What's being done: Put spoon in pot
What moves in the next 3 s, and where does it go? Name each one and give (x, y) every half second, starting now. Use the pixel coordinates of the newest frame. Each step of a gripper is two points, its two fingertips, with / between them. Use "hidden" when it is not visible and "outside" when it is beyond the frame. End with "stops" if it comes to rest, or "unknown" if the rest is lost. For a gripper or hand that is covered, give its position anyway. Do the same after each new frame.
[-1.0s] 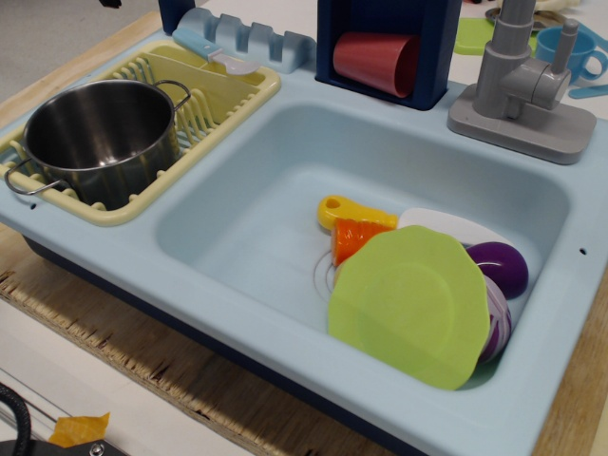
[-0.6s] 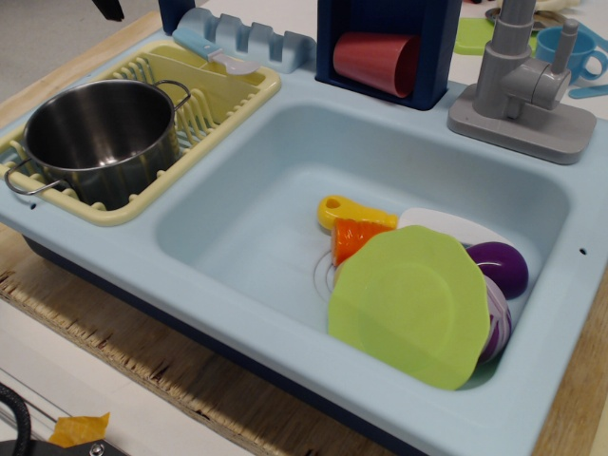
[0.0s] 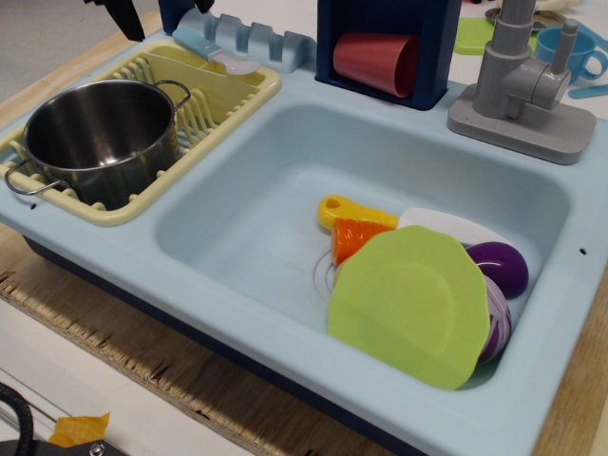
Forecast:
white spoon with blue handle: (214, 53) (214, 53) (214, 53) (213, 54) (210, 58) (206, 53) (161, 35)
black robot gripper: (139, 40)/(204, 11) (152, 52)/(217, 26) (158, 63)/(221, 38) (165, 64)/(222, 42) (185, 58)/(217, 48) (180, 52)/(210, 42) (129, 26)/(161, 17)

